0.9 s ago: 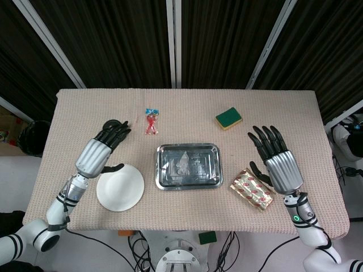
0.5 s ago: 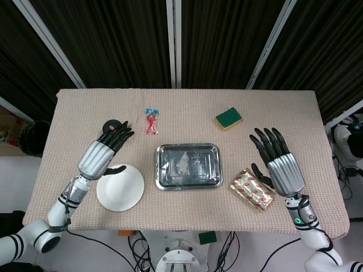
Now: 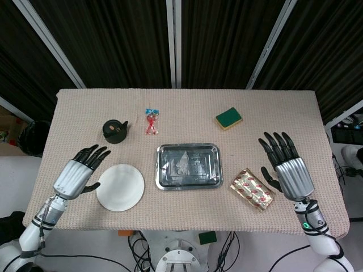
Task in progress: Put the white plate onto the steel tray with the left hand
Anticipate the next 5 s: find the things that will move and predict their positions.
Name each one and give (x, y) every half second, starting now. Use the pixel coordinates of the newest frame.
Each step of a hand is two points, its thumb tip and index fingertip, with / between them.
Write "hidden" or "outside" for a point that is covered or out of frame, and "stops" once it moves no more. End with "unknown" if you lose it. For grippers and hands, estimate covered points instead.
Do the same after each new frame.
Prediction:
white plate: (120, 188) (120, 188) (120, 188) (121, 187) (125, 183) (126, 181) (125, 178) (124, 174) (133, 170) (168, 167) (191, 162)
left robot hand: (100, 184)/(110, 151) (81, 202)/(89, 169) (91, 204)/(100, 173) (101, 205)/(110, 176) (109, 199)/(118, 176) (110, 196)/(117, 179) (110, 193)/(114, 182) (109, 191)/(111, 182) (117, 186)/(119, 178) (149, 177)/(155, 171) (178, 168)/(181, 164)
right robot hand: (263, 168)/(259, 139) (276, 166)/(273, 137) (276, 164)/(274, 134) (275, 162)/(273, 133) (274, 163)/(272, 134) (273, 164)/(271, 134) (274, 164)/(272, 135) (274, 164)/(273, 135) (277, 163)/(276, 134) (286, 160)/(288, 130) (292, 158)/(296, 128)

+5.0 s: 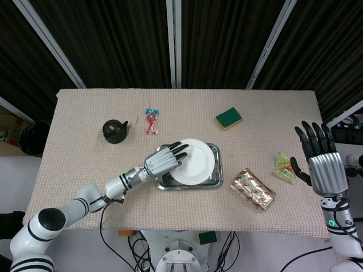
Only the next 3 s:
left robot hand: (178, 168)/(181, 164) (180, 169)/(184, 165) (179, 169)/(183, 166) (177, 169)/(187, 163) (170, 168)/(190, 157) (131, 165)/(150, 145) (69, 183)/(69, 151)
right robot hand: (292, 158)/(296, 128) (293, 158)/(296, 128) (289, 158)/(292, 128) (288, 159)/(290, 129) (288, 159)/(290, 129) (291, 163)/(293, 134) (304, 182)/(306, 153)

